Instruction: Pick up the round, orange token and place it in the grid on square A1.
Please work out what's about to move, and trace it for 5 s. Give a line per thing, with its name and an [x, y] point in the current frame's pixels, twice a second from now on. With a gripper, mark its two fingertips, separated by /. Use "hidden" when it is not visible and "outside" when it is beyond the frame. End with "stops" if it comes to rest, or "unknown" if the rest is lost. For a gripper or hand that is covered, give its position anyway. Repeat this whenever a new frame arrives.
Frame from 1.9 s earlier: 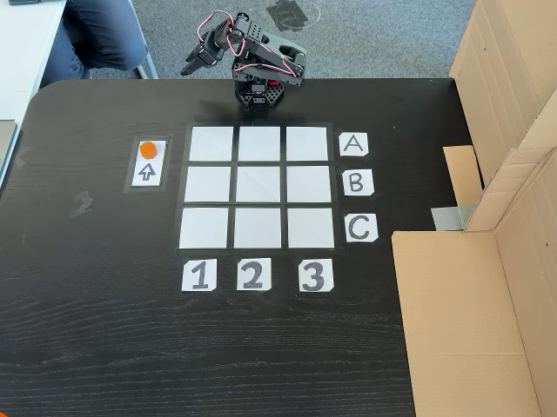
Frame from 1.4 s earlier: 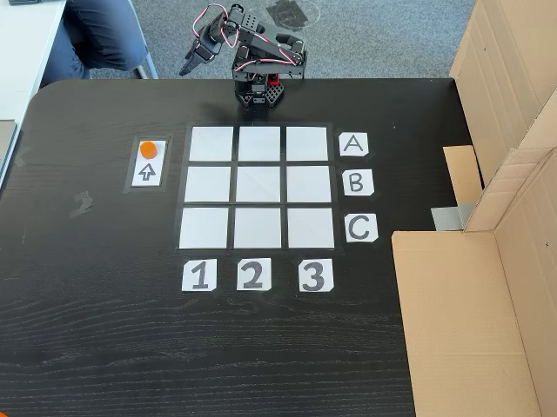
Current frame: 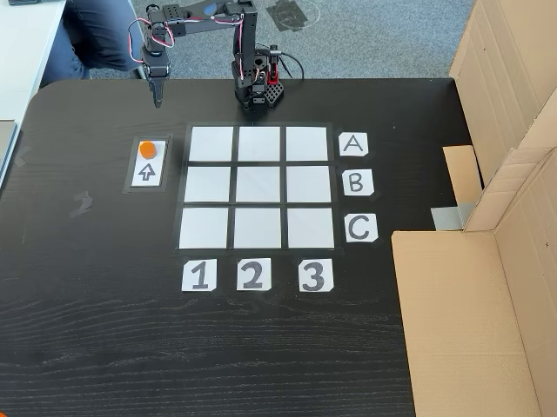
round orange token: [148, 149] [148, 149] [148, 149] [148, 149] [147, 149] [147, 149] [145, 148] [144, 147] [136, 136] [145, 111] [164, 97]
gripper: [156, 98]/[152, 83] [156, 125]/[149, 109] [157, 140]/[148, 124] [151, 146]/[142, 129] [149, 149]/[140, 132] [149, 149]/[140, 133] [150, 151]/[145, 140] [150, 151]/[145, 141] [141, 142]/[136, 132] [149, 116]/[143, 106] [171, 100]/[165, 91]

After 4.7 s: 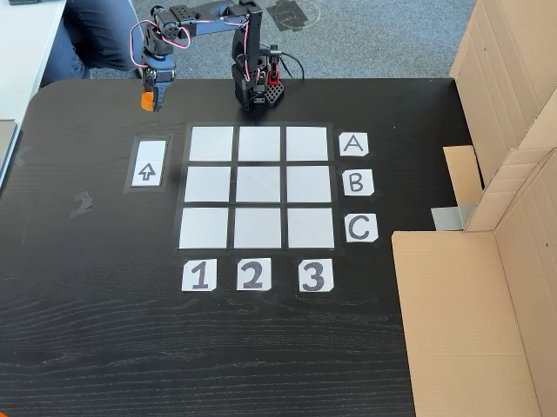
round orange token: [149, 101] [173, 101] [196, 110] [204, 120] [207, 129] [208, 134] stops
gripper: [154, 106]/[148, 97] [183, 100]/[176, 91] [202, 113]/[194, 105] [210, 124]/[201, 116] [212, 133]/[204, 125] [212, 137]/[204, 130] [212, 138]/[201, 129] [206, 139]/[192, 126] [192, 133]/[179, 120] [175, 111]/[164, 96] [158, 71]/[155, 54]

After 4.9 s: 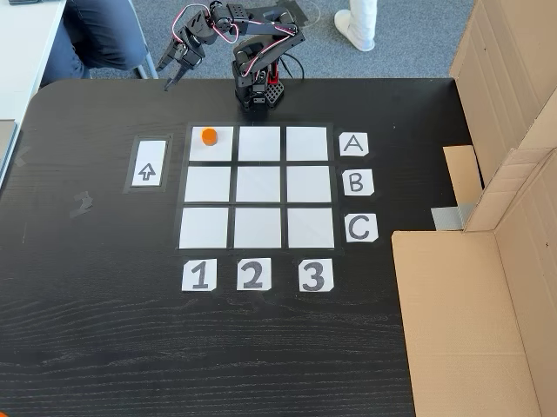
gripper: [161, 81]/[156, 64] [158, 40]/[164, 23] [172, 47]/[178, 33] [180, 67]/[186, 53] [185, 77]/[190, 66] [186, 78]/[189, 71] [185, 78]/[187, 72] [186, 77]/[186, 77] stops

